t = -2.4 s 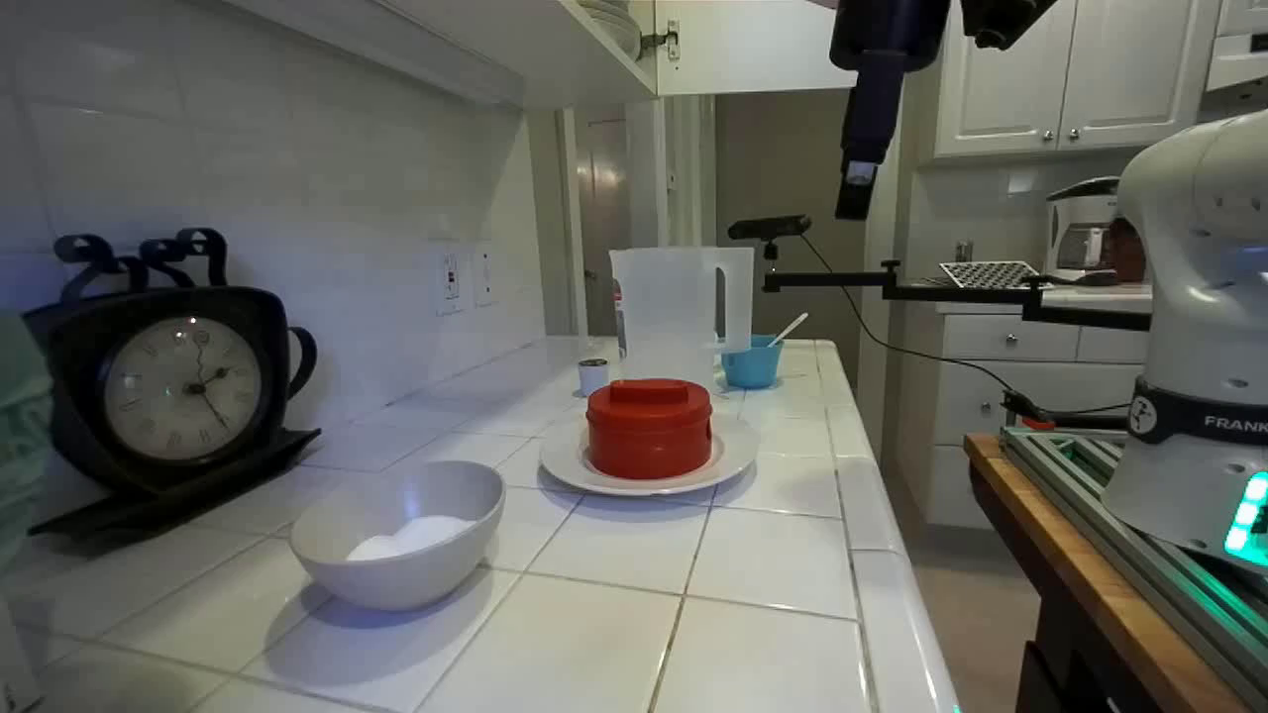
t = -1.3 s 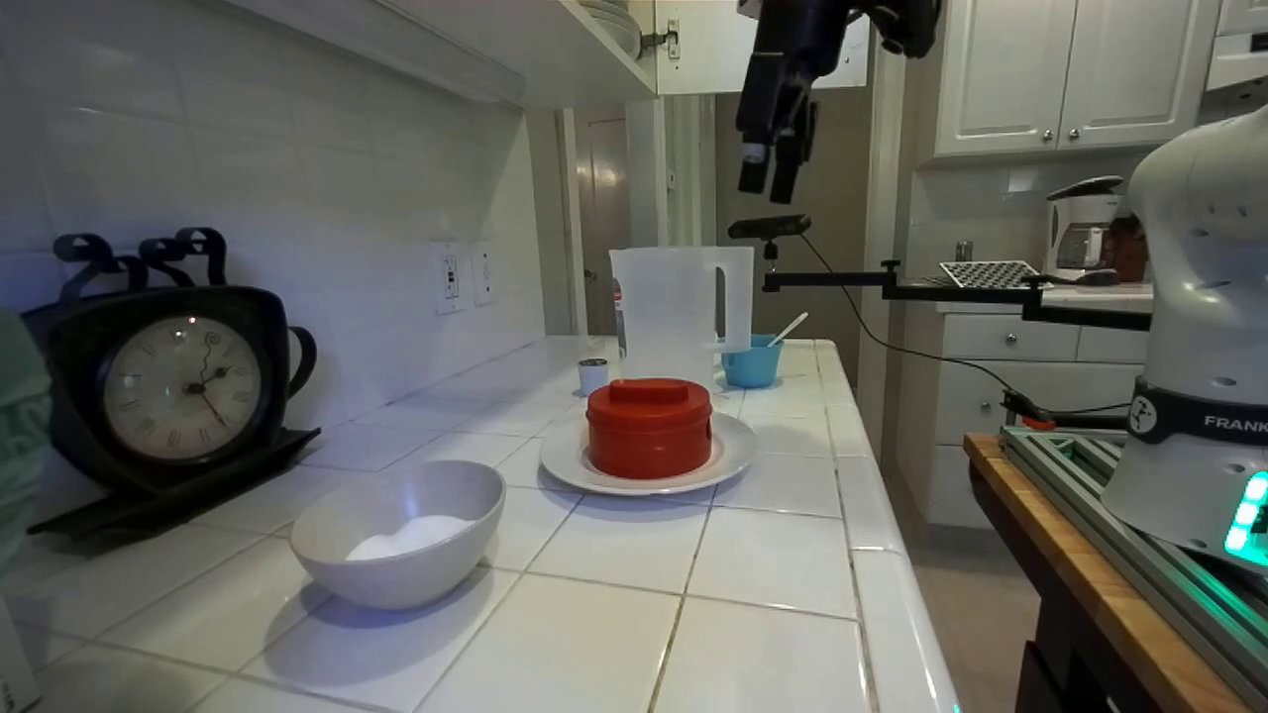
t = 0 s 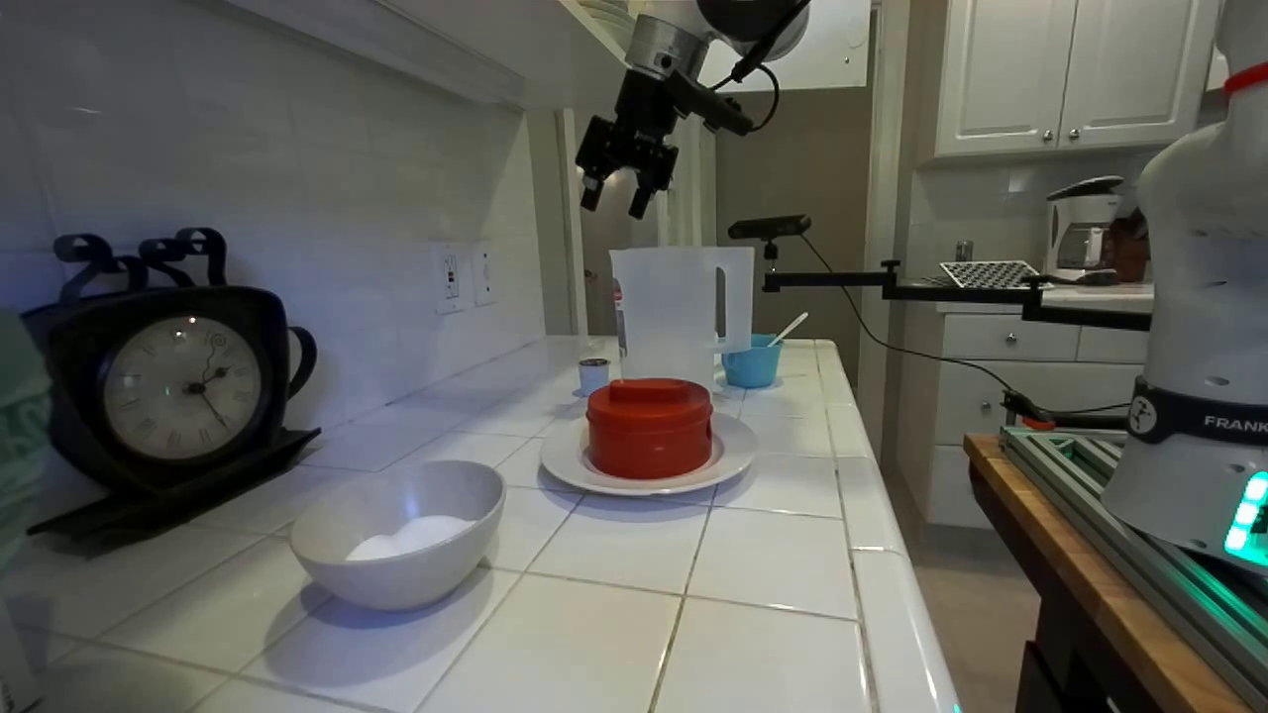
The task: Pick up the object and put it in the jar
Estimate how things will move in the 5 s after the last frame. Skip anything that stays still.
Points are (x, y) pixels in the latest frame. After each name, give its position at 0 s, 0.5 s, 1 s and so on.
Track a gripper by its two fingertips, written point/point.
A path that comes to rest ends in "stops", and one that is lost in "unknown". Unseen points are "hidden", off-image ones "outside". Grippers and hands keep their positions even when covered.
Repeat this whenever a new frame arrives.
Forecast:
gripper: (632, 215)/(589, 209) (629, 213)/(585, 206) (628, 215)/(584, 208) (620, 226)/(573, 219) (622, 249)/(572, 243) (620, 252)/(573, 246) (615, 248)/(576, 241) (650, 267)/(608, 254) (654, 286)/(608, 266) (635, 299)/(589, 279) (608, 313)/(561, 294)

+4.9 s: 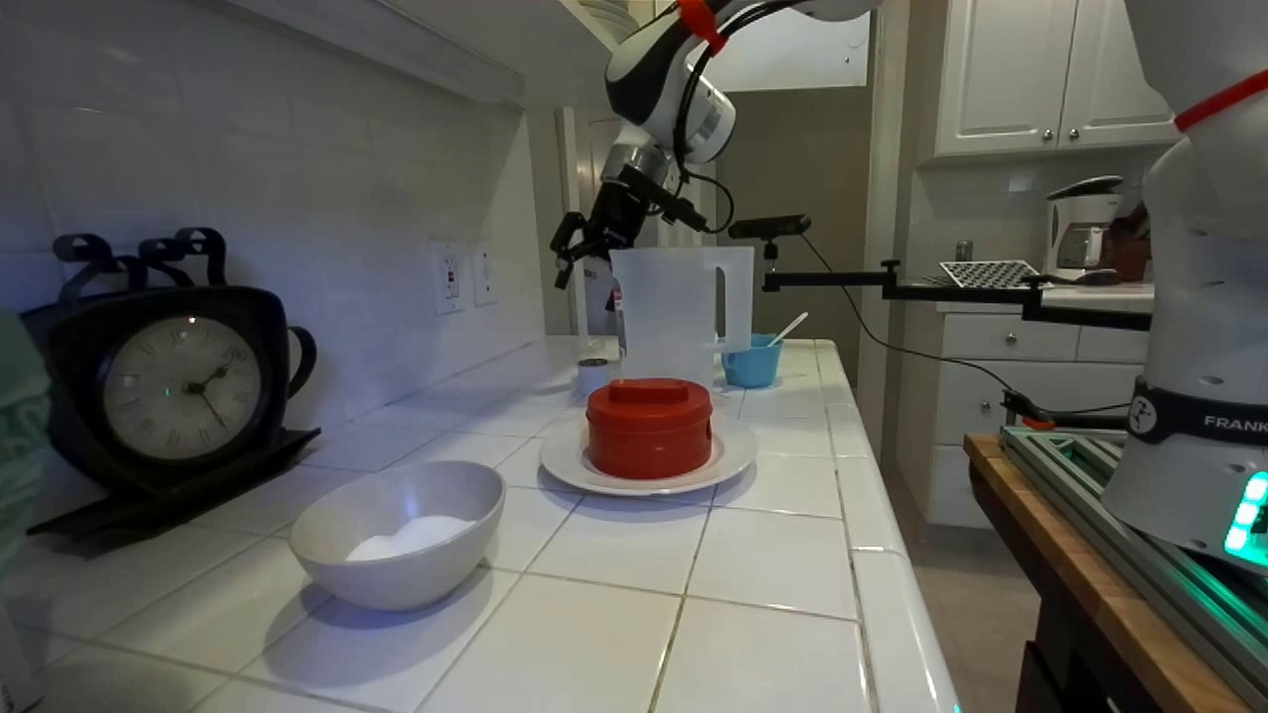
small white cup: (592, 376) (592, 376) (592, 376) (592, 376) (592, 376) (592, 376) (592, 376) (588, 373) (582, 354) (588, 322) (606, 280)
gripper: (610, 311)/(563, 292) (612, 329)/(565, 314) (623, 342)/(578, 334) (615, 353)/(569, 347) (611, 357)/(563, 352) (613, 366)/(565, 363) (614, 368)/(567, 365) (601, 372)/(574, 371) (592, 348)/(565, 345) (602, 324)/(575, 317) (619, 278)/(594, 266)

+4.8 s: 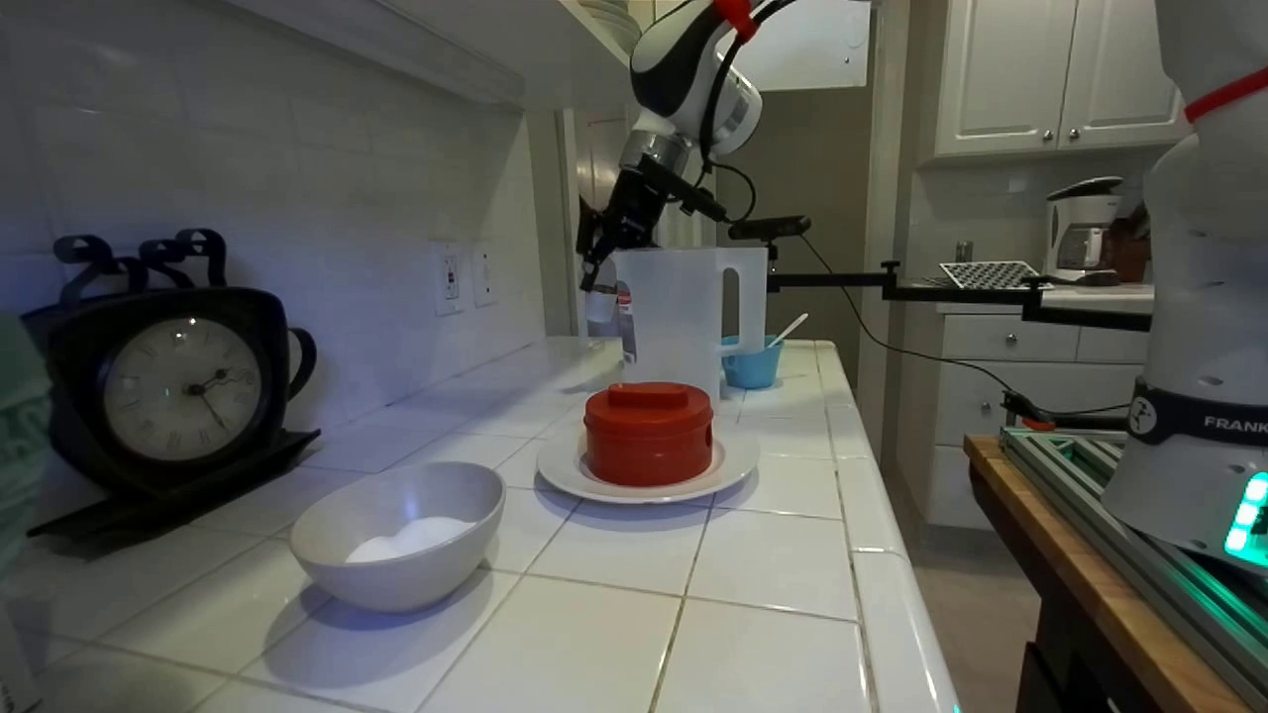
small white cup: (598, 303) (619, 248) (637, 203) (648, 186) (670, 213) (680, 254) (678, 269) hidden hidden hidden hidden
gripper: (614, 301)/(588, 292) (634, 245)/(610, 232) (651, 198)/(629, 181) (658, 183)/(637, 162) (685, 214)/(666, 196) (691, 251)/(672, 239) (687, 274)/(668, 265) (687, 274)/(667, 266) (693, 267)/(660, 252) (681, 236)/(649, 217) (703, 189)/(678, 169)

